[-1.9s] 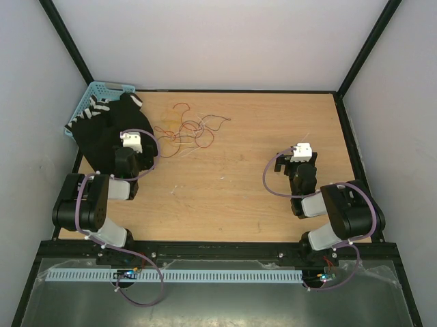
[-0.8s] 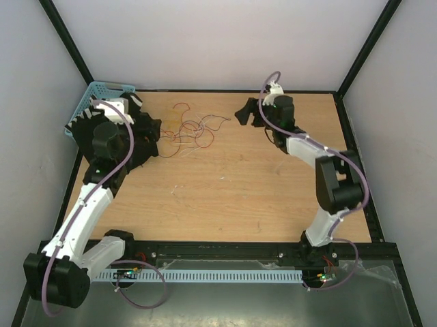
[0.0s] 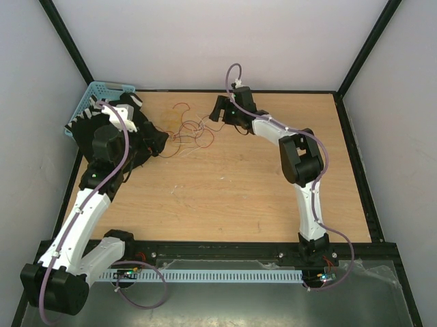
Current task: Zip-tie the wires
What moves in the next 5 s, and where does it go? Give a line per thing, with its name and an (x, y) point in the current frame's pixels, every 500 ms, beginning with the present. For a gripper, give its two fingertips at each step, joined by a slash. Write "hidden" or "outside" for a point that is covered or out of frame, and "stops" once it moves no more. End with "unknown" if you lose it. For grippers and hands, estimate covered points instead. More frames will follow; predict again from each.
dark purple wire: (195, 133) (195, 133) (195, 133) (194, 132) (206, 116) (248, 82) (242, 103) (241, 112) (253, 107) (255, 115) (210, 152)
white wire: (193, 136) (193, 136) (193, 136) (194, 134) (206, 123) (248, 119) (261, 134) (268, 142) stops
robot's left gripper: (143, 133)/(166, 134) (142, 133)/(165, 133) (141, 133)/(165, 133) (144, 133)/(167, 133) (148, 95)/(170, 103) (162, 63)/(181, 76) (203, 68)/(215, 84) (227, 71)/(232, 77) (224, 67)/(225, 67) (250, 91)/(250, 92) (168, 116)/(168, 116)
robot's right gripper: (211, 117)/(227, 120) (220, 118)/(237, 120) (218, 125)/(233, 127) (219, 117)/(219, 117) (231, 66)/(231, 66) (253, 43)/(253, 43) (246, 61)/(246, 61) (246, 73)/(246, 73) (282, 58)/(282, 58) (320, 56)/(320, 56) (256, 131)/(264, 115)

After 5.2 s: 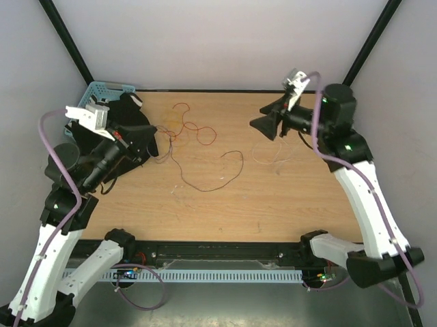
dark purple wire: (196, 163) (193, 172) (191, 173) (204, 175) (233, 180) (253, 183) (251, 186) stops
robot's left gripper: (155, 125)/(156, 126) (152, 156)/(153, 156) (151, 155)/(151, 155) (146, 154)/(147, 154) (147, 163)/(148, 163) (148, 182)/(149, 182) (147, 190)/(147, 190) (147, 194)/(148, 194) (146, 202)/(147, 201) (136, 205)/(155, 192) (139, 175)/(160, 165)
robot's right gripper: (250, 122)/(260, 110) (228, 147)/(240, 143) (231, 155)/(239, 153) (255, 141)/(255, 141) (358, 121)/(358, 121) (379, 148)/(379, 148) (365, 167)/(365, 167) (361, 171)/(361, 171) (347, 157)/(364, 164) (300, 129)/(319, 133) (271, 142)/(288, 143)

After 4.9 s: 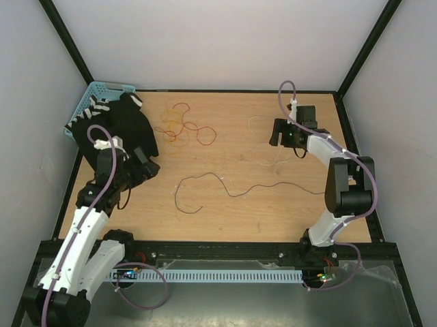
white wire: (269, 142) (269, 142) (268, 142) (272, 118) (264, 117) (263, 111) (260, 112) (262, 115) (262, 116) (259, 121) (220, 160)
robot's left gripper: (138, 177)/(158, 167) (162, 161)/(184, 158) (168, 154)/(190, 153) (177, 139)/(197, 142) (196, 112)/(213, 119) (223, 116)/(238, 124) (239, 115)/(254, 125) (244, 114)/(257, 122) (251, 113)/(255, 116) (233, 117)/(233, 117) (199, 129)/(199, 129)
robot's right gripper: (271, 142)/(288, 143) (273, 147)/(285, 148) (277, 150)/(277, 150) (281, 109)/(281, 109) (274, 86)/(274, 86) (273, 84)/(273, 84) (275, 84)/(275, 84) (275, 88)/(275, 88) (275, 89)/(275, 89) (278, 95)/(278, 95) (266, 116)/(278, 115)

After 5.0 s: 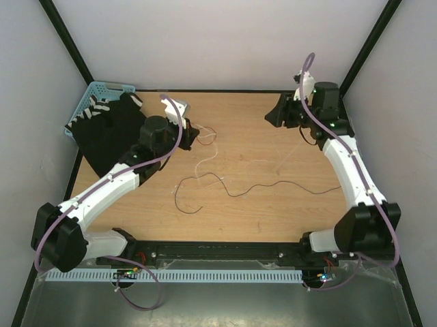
white wire: (218, 162) (219, 163) (220, 163) (221, 159) (255, 159) (261, 170) (258, 177) stops
robot's left gripper: (198, 130)/(199, 131) (197, 134)/(198, 135) (197, 135)/(197, 135) (189, 138)/(190, 138) (183, 169)/(184, 170) (183, 188)/(183, 188) (180, 201)/(181, 201) (179, 206)/(181, 206) (172, 202)/(186, 201) (163, 176)/(184, 175) (144, 140)/(167, 140)
robot's right gripper: (266, 117)/(278, 116) (270, 139)/(286, 139) (277, 163)/(288, 162) (290, 140)/(290, 140) (370, 111)/(370, 111) (372, 138)/(372, 138) (362, 150)/(362, 150) (353, 153)/(358, 154) (339, 139)/(357, 146) (301, 116)/(320, 119) (224, 123)/(238, 121)

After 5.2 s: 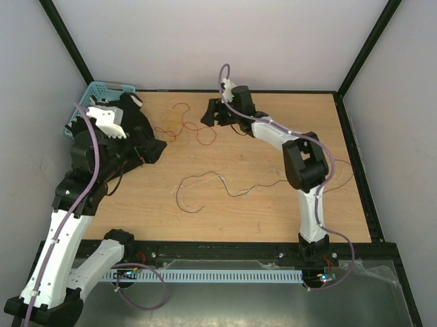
red wire: (188, 128) (188, 128) (201, 112) (227, 89) (254, 78) (253, 96) (262, 117) (253, 121) (259, 129) stops
robot's left gripper: (141, 142)/(165, 142) (142, 145)/(165, 146) (144, 146)/(167, 147) (147, 128)/(170, 130) (165, 114)/(183, 117) (189, 115)/(201, 122) (208, 119)/(216, 126) (226, 123)/(233, 131) (244, 131)/(253, 139) (245, 127)/(254, 134) (246, 128)/(255, 135)
robot's right gripper: (203, 120)/(216, 118) (194, 129)/(203, 127) (200, 128)/(200, 128) (233, 50)/(233, 50) (250, 45)/(250, 45) (262, 62)/(262, 62) (260, 87)/(260, 87) (256, 96)/(256, 96) (256, 100)/(256, 100) stops

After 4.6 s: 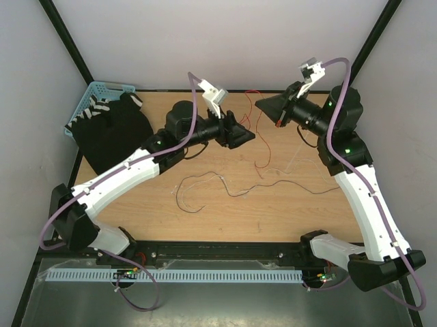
red wire: (254, 127) (257, 131) (255, 131) (261, 130) (290, 116) (284, 147) (267, 171) (255, 179) (252, 180) (250, 181) (250, 188)
robot's left gripper: (245, 128)/(255, 135) (246, 127)/(256, 133) (251, 127)/(256, 131) (245, 133)/(245, 134) (228, 140)/(229, 141) (215, 157)/(216, 157) (193, 186)/(193, 186) (175, 195)/(176, 195) (171, 198)/(172, 198) (168, 199)/(169, 199) (165, 202)/(167, 201)
robot's right gripper: (257, 101)/(257, 101) (257, 103)/(257, 103) (257, 105)/(257, 105) (272, 98)/(272, 98) (339, 75)/(339, 75) (329, 111)/(329, 111) (277, 154)/(277, 154) (261, 168)/(261, 168) (257, 172)/(258, 172) (248, 175)/(259, 170) (245, 163)/(261, 156)

